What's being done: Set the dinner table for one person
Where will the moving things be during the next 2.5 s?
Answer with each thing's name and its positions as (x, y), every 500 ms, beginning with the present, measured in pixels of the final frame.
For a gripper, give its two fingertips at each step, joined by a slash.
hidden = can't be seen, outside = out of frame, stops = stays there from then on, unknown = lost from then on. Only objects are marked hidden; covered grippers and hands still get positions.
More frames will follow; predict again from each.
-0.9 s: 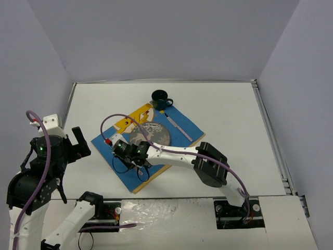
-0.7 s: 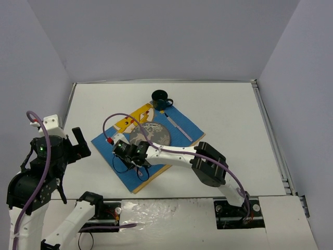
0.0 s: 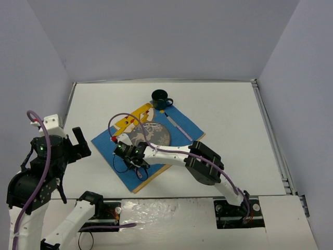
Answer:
robot's left gripper: (62, 150)/(86, 143) (63, 150)/(86, 143) (63, 151)/(87, 144) (60, 151)/(84, 144) (52, 154)/(77, 146) (47, 159)/(73, 151)
robot's right gripper: (130, 165)/(131, 165) (128, 167)/(129, 167) (125, 170)/(131, 165) (127, 145)/(144, 135) (216, 102)/(240, 104) (251, 120)/(276, 124)

